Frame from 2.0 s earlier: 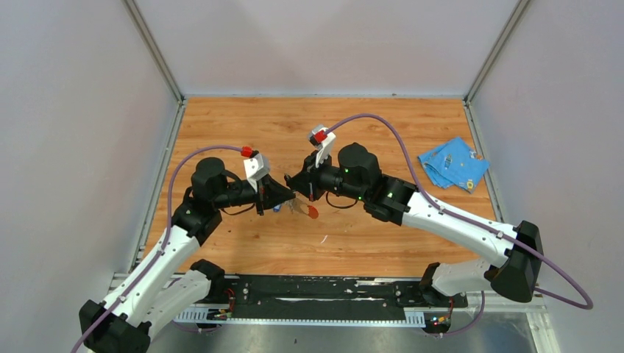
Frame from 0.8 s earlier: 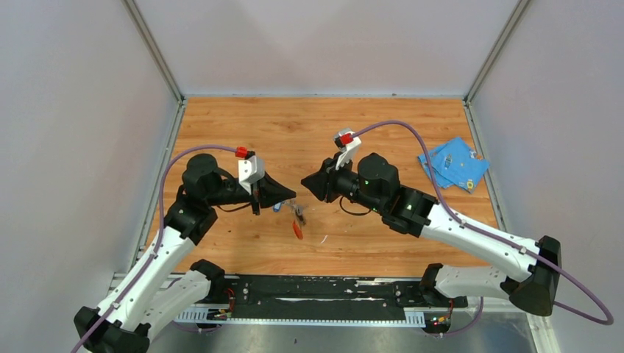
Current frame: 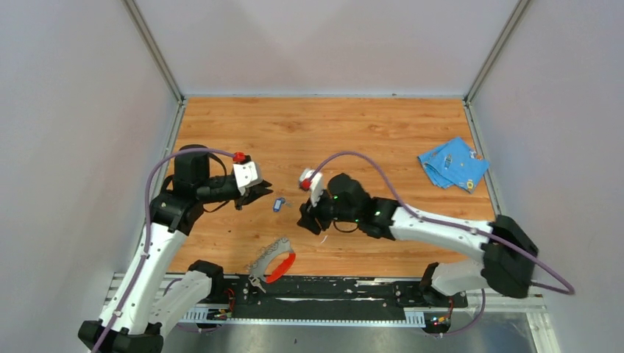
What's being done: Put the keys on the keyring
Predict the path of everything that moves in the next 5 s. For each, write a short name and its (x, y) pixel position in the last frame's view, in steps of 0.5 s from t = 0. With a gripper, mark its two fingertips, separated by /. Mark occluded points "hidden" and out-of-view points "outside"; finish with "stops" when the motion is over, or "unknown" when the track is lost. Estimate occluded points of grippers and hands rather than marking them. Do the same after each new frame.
large metal keyring with red handle: (273, 260) (272, 261) (273, 261) (283, 255) (292, 248) (300, 243) (299, 242) (294, 240) (281, 238) (290, 243) (292, 237)
key with black tag: (256, 283) (256, 283) (256, 283) (260, 273) (263, 262) (266, 254) stops
robot's left gripper: (272, 185)/(273, 190) (244, 170)/(251, 181) (240, 169)/(251, 186) (241, 168)/(254, 188) (239, 168)/(253, 189) (232, 167)/(249, 186) (232, 167)/(249, 186) (236, 175)/(251, 194) (258, 197)/(263, 215) (271, 211)/(272, 228) (274, 212)/(274, 233)
robot's right gripper: (297, 224)/(304, 212) (269, 273)/(268, 253) (282, 248)/(285, 238) (312, 232)/(318, 224) (287, 243)/(288, 231) (273, 250)/(270, 240) (272, 243)/(271, 241) (276, 236)/(276, 236) (277, 220)/(277, 220) (279, 225)/(279, 225) (273, 221)/(273, 221)

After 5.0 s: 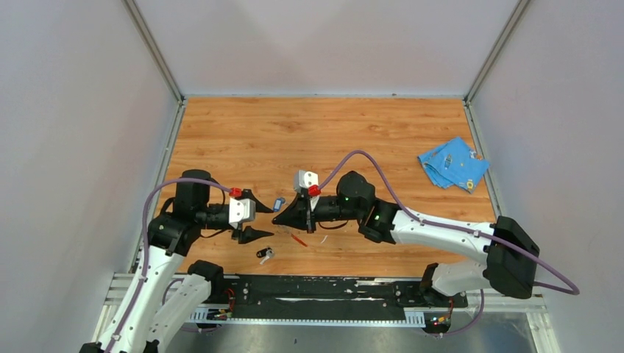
large metal keyring with red handle: (293, 236) (292, 240) (292, 239) (290, 235) (287, 229) (284, 226) (283, 224) (284, 227) (283, 227) (283, 226) (287, 221)
robot's left gripper: (274, 212)/(274, 233) (275, 224)/(275, 227) (277, 230)/(277, 230) (276, 226)/(276, 226) (273, 217)/(273, 217) stops
robot's right gripper: (273, 221)/(273, 221) (269, 224)/(269, 224) (268, 227)/(267, 224) (284, 225)/(281, 204) (289, 232)/(288, 219) (287, 216)/(287, 216) (290, 231)/(293, 200) (302, 207)/(311, 183) (302, 218)/(307, 192) (289, 228)/(295, 204) (286, 222)/(289, 210)

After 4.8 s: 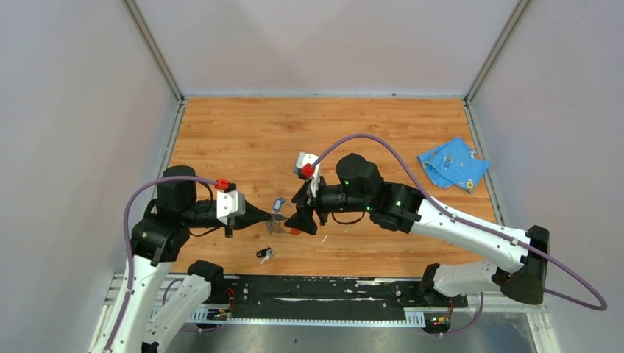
large metal keyring with red handle: (283, 225) (295, 213) (304, 195) (313, 199) (320, 197) (320, 199) (320, 201) (320, 204) (321, 203) (321, 204) (322, 209)
robot's left gripper: (271, 216)/(271, 216) (269, 202)/(271, 228) (236, 155)/(257, 184) (226, 169)/(250, 194) (222, 176)/(247, 192) (224, 200)/(244, 217) (228, 197)/(247, 213) (228, 200)/(245, 216) (228, 200)/(244, 214) (227, 206)/(244, 221) (228, 203)/(246, 219)
robot's right gripper: (284, 223)/(291, 202) (287, 220)/(287, 219) (308, 191)/(308, 191) (316, 195)/(316, 195) (324, 194)/(324, 194) (324, 196)/(324, 196) (322, 197)/(322, 197) (323, 200)/(323, 200) (324, 199)/(324, 199) (325, 201)/(325, 201) (326, 204)/(326, 204)

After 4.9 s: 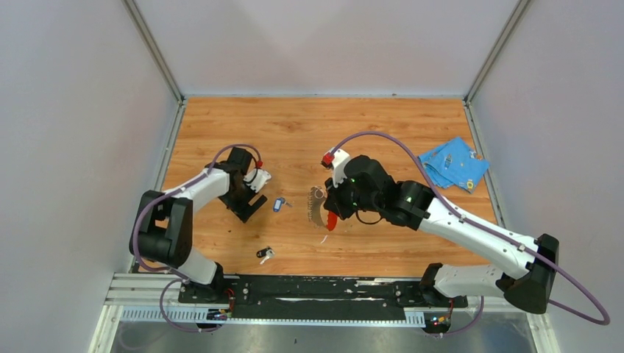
robot's left gripper: (228, 204)/(245, 220) (232, 193)/(251, 210) (235, 201)/(252, 217) (236, 185)/(254, 202) (232, 183)/(250, 205) (236, 186)/(251, 215) (243, 201)/(253, 226) (236, 202)/(246, 226) (233, 200)/(244, 225) (236, 198)/(248, 222) (244, 188)/(253, 214)

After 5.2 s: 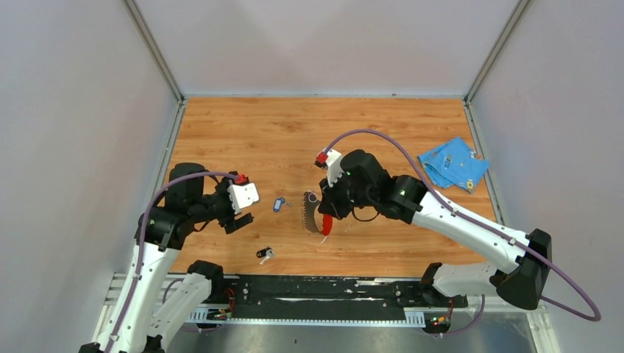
large metal keyring with red handle: (317, 213) (312, 213) (301, 211) (290, 212) (284, 216) (287, 218) (293, 223) stops
robot's left gripper: (245, 191)/(254, 216) (250, 192)/(258, 223) (267, 192)/(269, 223) (275, 194)/(275, 220) (277, 212)/(277, 212) (277, 215)/(277, 215) (271, 191)/(273, 211) (271, 187)/(272, 205) (273, 185)/(275, 202) (269, 177)/(274, 190) (270, 177)/(276, 199)
robot's right gripper: (320, 208)/(320, 208) (315, 209)/(315, 209) (306, 208)/(306, 208) (289, 211)/(289, 211) (286, 212)/(286, 212) (286, 213)/(286, 213) (294, 217)/(294, 217) (293, 213)/(293, 213) stops

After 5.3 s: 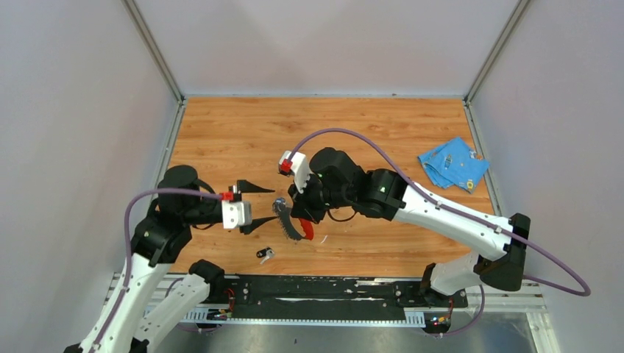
large metal keyring with red handle: (293, 220) (290, 219) (287, 218) (284, 217) (282, 217) (282, 217) (281, 217) (280, 216) (280, 216) stops
robot's left gripper: (275, 191)/(277, 215) (268, 184)/(273, 204) (269, 186)/(272, 203) (269, 194)/(271, 210) (271, 190)/(272, 202) (270, 192)/(271, 200) (266, 195)/(268, 201) (268, 197)/(271, 211) (268, 192)/(269, 200) stops
robot's right gripper: (292, 214)/(292, 214) (285, 208)/(285, 208) (282, 208)/(282, 208) stops

